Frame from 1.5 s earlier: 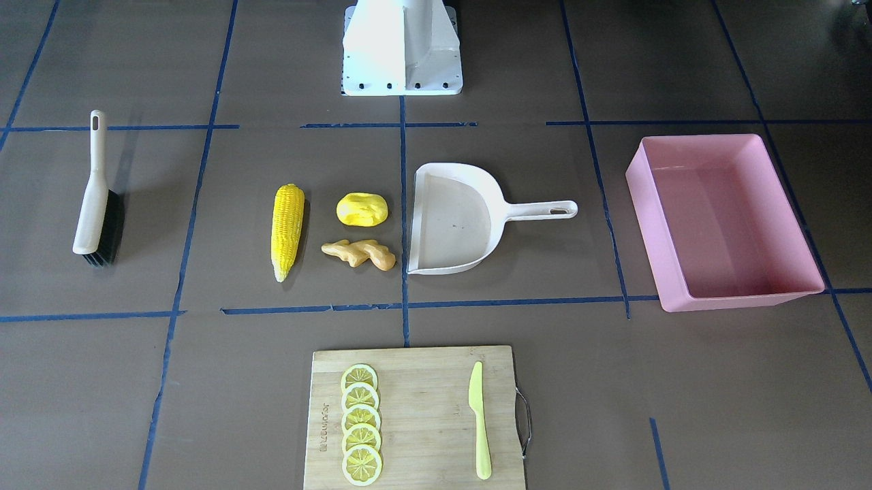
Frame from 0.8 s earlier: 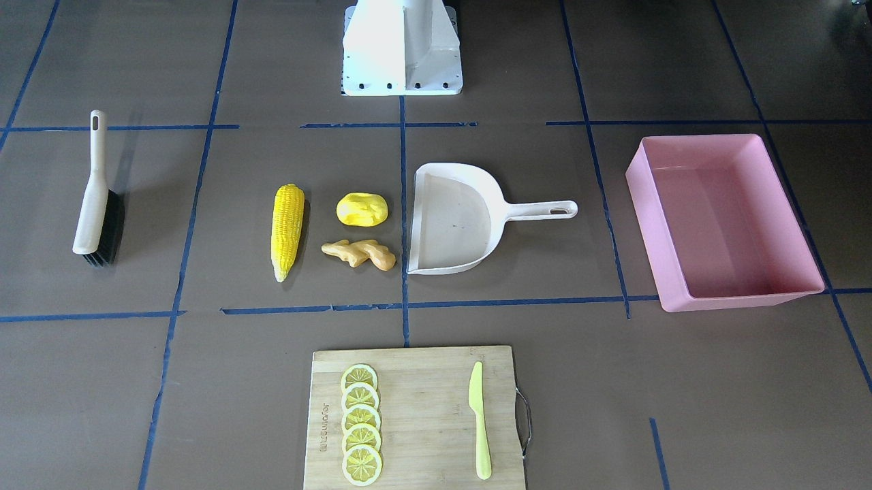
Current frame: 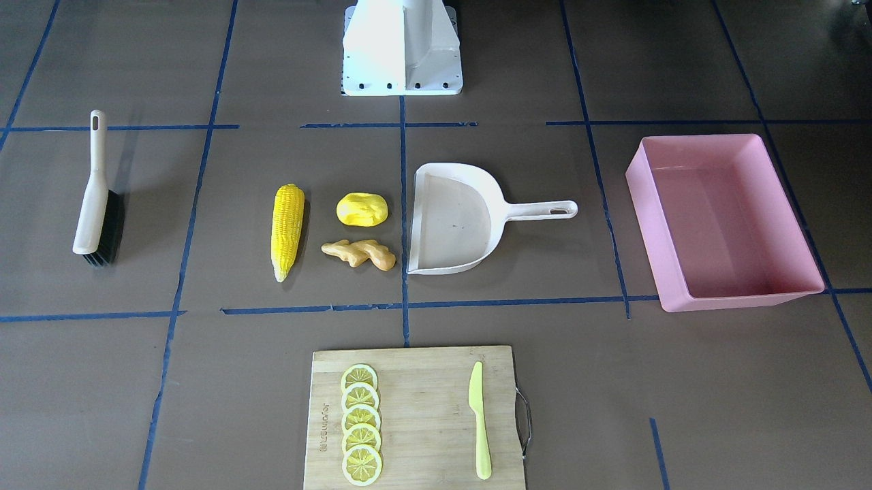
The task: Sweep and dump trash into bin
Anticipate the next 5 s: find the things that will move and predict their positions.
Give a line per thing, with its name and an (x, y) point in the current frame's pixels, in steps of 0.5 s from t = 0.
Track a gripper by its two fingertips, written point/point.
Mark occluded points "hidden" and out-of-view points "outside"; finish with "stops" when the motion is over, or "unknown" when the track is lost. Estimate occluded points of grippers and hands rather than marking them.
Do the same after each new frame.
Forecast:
robot's left gripper: outside outside outside/(855, 218) (805, 254)/(750, 220) (747, 261)/(700, 219) (726, 257)/(681, 215) (721, 257)/(677, 214) (716, 257)/(673, 214) (714, 257)/(671, 214) (711, 257)/(669, 214) (688, 254)/(650, 209)
robot's right gripper: outside outside outside outside (5, 204)/outside (86, 179)/(35, 180) (128, 170)/(81, 170) (123, 164)/(76, 163) (125, 163)/(84, 162) (115, 164)/(97, 163) (113, 159)/(100, 159)

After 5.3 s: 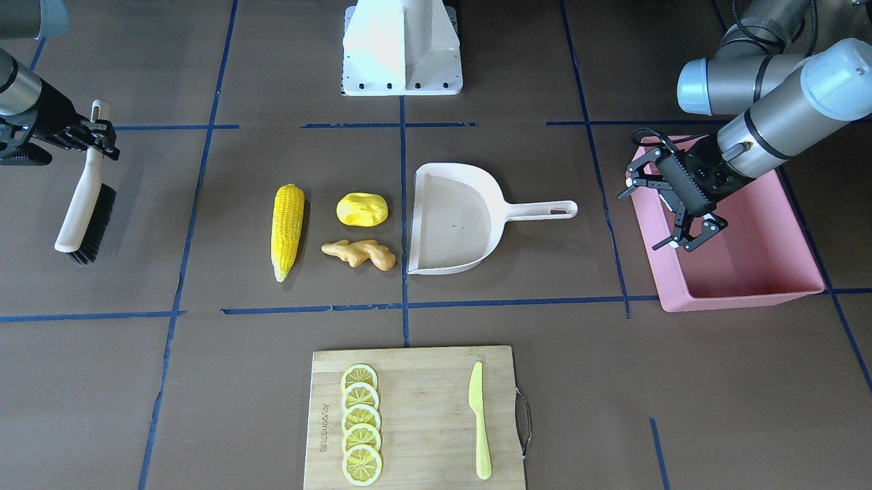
white hand brush with black bristles: (87, 199) (115, 204) (135, 204) (151, 204) (157, 203) (163, 203) (171, 203) (173, 203) (175, 203) (182, 202) (197, 198)
robot's left gripper: (654, 246)/(622, 200) (617, 233)/(595, 185) (574, 229)/(557, 183) (562, 220)/(546, 177) (549, 214)/(538, 172) (544, 221)/(537, 179) (546, 232)/(539, 190) (541, 225)/(535, 190) (543, 227)/(540, 205) (549, 231)/(547, 217) (547, 230)/(545, 217)
robot's right gripper: (114, 157)/(101, 157) (139, 160)/(125, 160) (166, 161)/(153, 160) (175, 160)/(161, 160) (183, 161)/(169, 161) (185, 160)/(171, 160) (191, 159)/(177, 159) (194, 159)/(179, 159) (195, 158)/(181, 158) (200, 158)/(186, 159) (214, 155)/(201, 156)

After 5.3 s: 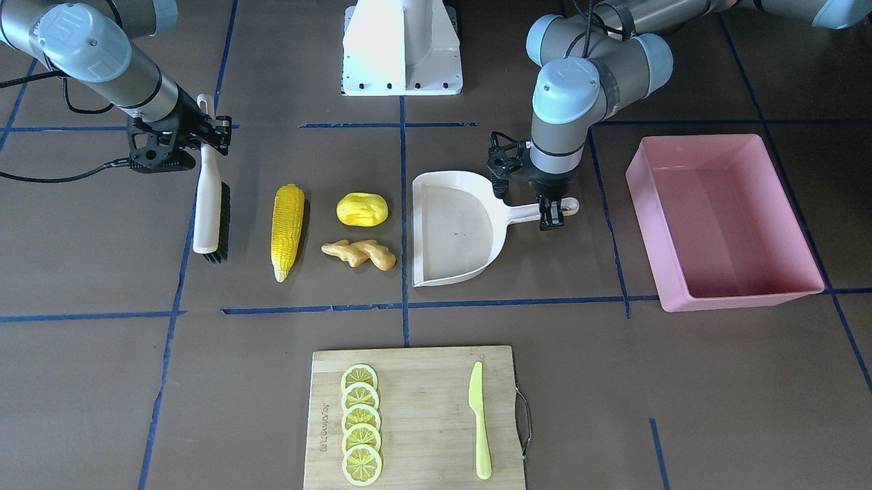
white hand brush with black bristles: (210, 195) (248, 199) (287, 203) (316, 205) (337, 203) (357, 201) (380, 203) (395, 210) (403, 220) (410, 229) (379, 203)
white dustpan: (467, 225) (465, 225) (462, 225) (460, 225) (459, 226) (458, 227) (455, 226) stops
yellow corn cob: (287, 230) (304, 228) (321, 227) (338, 225) (356, 222) (373, 220) (396, 215) (409, 213) stops
yellow potato: (362, 210) (365, 209) (367, 209) (375, 206) (389, 200) (403, 195) (422, 192) (434, 191) (439, 193) stops
ginger root: (360, 253) (368, 254) (376, 254) (387, 254) (402, 252) (418, 251) (432, 246) (443, 242) (453, 239) (463, 237) (463, 237)
robot's left gripper: (546, 228)/(543, 214) (543, 227)/(540, 213) (540, 226)/(537, 212) (543, 228)/(540, 214) (543, 229)/(540, 215) (539, 228)/(537, 214) (533, 224)/(530, 210) stops
robot's right gripper: (223, 152)/(210, 153) (251, 157)/(237, 157) (294, 166)/(281, 167) (316, 164)/(303, 166) (339, 155)/(326, 157) (367, 159)/(354, 160) (377, 162)/(364, 163) (409, 174)/(396, 176) (430, 179)/(417, 181) (422, 189)/(408, 190) (377, 159)/(362, 159)

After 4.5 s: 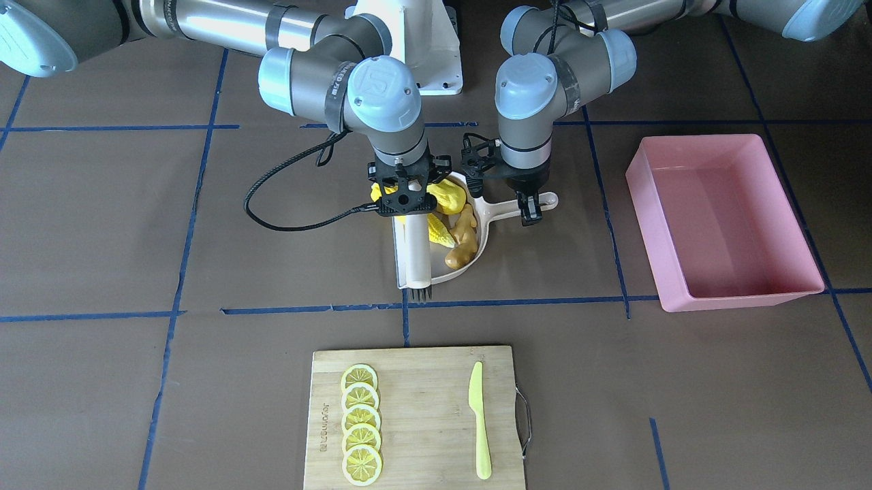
white hand brush with black bristles: (411, 230) (381, 205) (350, 179) (340, 165) (352, 167) (360, 175) (367, 182) (362, 186) (357, 190) (346, 194) (336, 197)
yellow corn cob: (416, 214) (415, 212) (414, 209) (414, 208) (414, 208) (413, 209) (411, 209) (408, 207) (406, 205) stops
robot's right gripper: (423, 189)/(410, 190) (379, 161)/(364, 161) (348, 136)/(333, 135) (342, 128)/(328, 128) (358, 137)/(345, 137) (364, 144)/(351, 144) (366, 144)/(353, 145) (364, 147)/(351, 148) (356, 151)/(342, 151) (346, 154)/(332, 155) (338, 158)/(324, 159)

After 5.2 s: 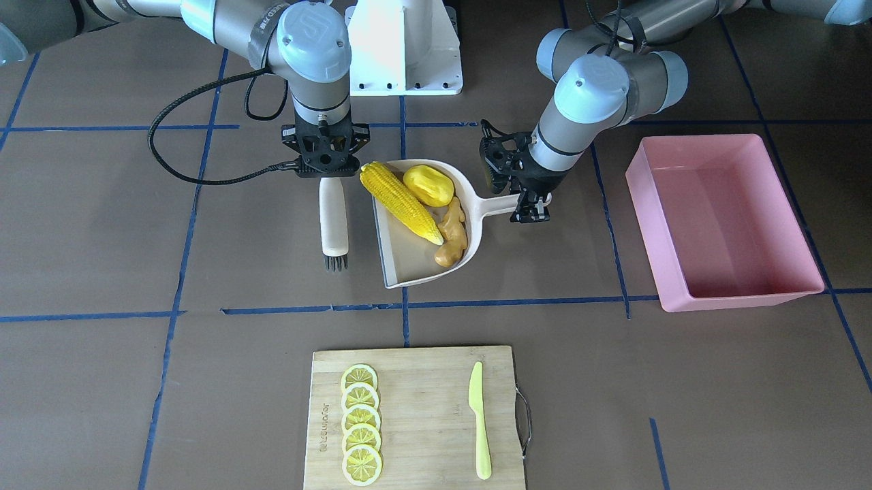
white hand brush with black bristles: (332, 199) (308, 202) (284, 205) (271, 207) (270, 206) (269, 206) (270, 203) (273, 200) stops
white dustpan: (437, 220) (459, 233) (481, 246) (523, 243) (589, 222) (655, 201) (717, 185) (777, 172) (837, 158) (867, 150) (871, 152)
yellow corn cob: (401, 203) (419, 217) (437, 231) (478, 231) (544, 217) (610, 202) (673, 187) (735, 171) (797, 156) (831, 149) (842, 153)
yellow potato: (428, 185) (445, 194) (461, 203) (499, 199) (560, 179) (621, 159) (680, 144) (738, 131) (796, 118) (828, 113) (839, 118)
ginger root: (451, 233) (477, 243) (503, 253) (549, 247) (618, 224) (687, 201) (745, 182) (798, 165) (851, 148) hidden hidden
robot's left gripper: (515, 219)/(511, 205) (523, 221)/(518, 206) (548, 226)/(539, 211) (607, 201)/(595, 185) (680, 160)/(664, 144) (743, 139)/(724, 125) (785, 113)/(765, 99) (838, 100)/(816, 88) outside outside outside
robot's right gripper: (336, 159)/(322, 160) (315, 167)/(300, 167) (285, 167)/(269, 168) (279, 168)/(263, 169) (277, 169)/(262, 170) (278, 167)/(262, 168) (279, 165)/(263, 166) (283, 162)/(267, 163) stops

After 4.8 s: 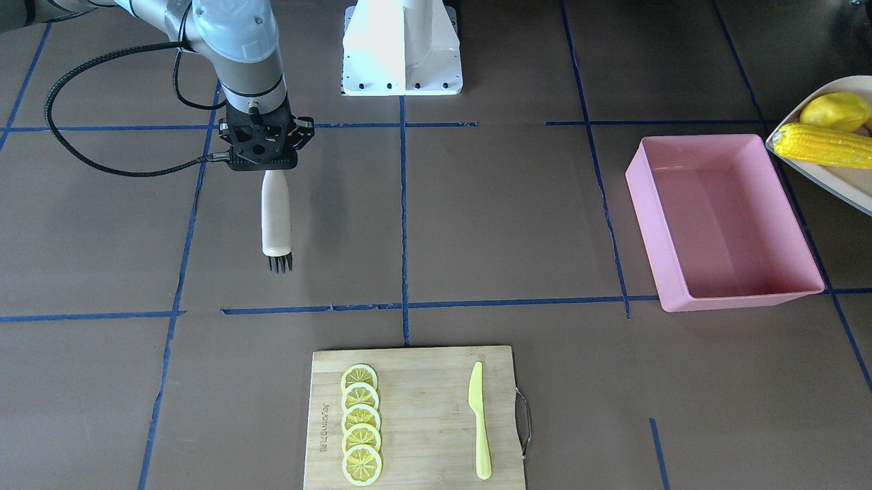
white hand brush with black bristles: (275, 196) (265, 194) (249, 192) (222, 187) (187, 181) (156, 169) (133, 164) (119, 175) (107, 183) (95, 190) (82, 197)
white dustpan: (871, 147) (871, 158) (871, 168) (871, 178) (863, 182) (864, 185) (870, 181) (870, 171) (863, 171) (832, 170) (786, 166)
yellow corn cob: (839, 148) (845, 158) (837, 167) (798, 186) (745, 246) (717, 279) stops
yellow potato: (835, 113) (843, 124) (842, 134) (822, 145) (806, 157) (803, 165) (800, 167) (768, 177) (719, 215) (699, 229) (698, 228)
ginger root: hidden hidden hidden (849, 167) (733, 199) (677, 215) (676, 216) (675, 216) stops
robot's right gripper: (282, 158)/(267, 159) (281, 159)/(265, 160) (259, 154)/(243, 154) (239, 147)/(224, 147) (210, 138)/(194, 137) (176, 122)/(160, 121) (155, 115)/(139, 114) (143, 131)/(128, 131) (129, 136)/(115, 136) (122, 151)/(108, 151) (109, 157)/(95, 157)

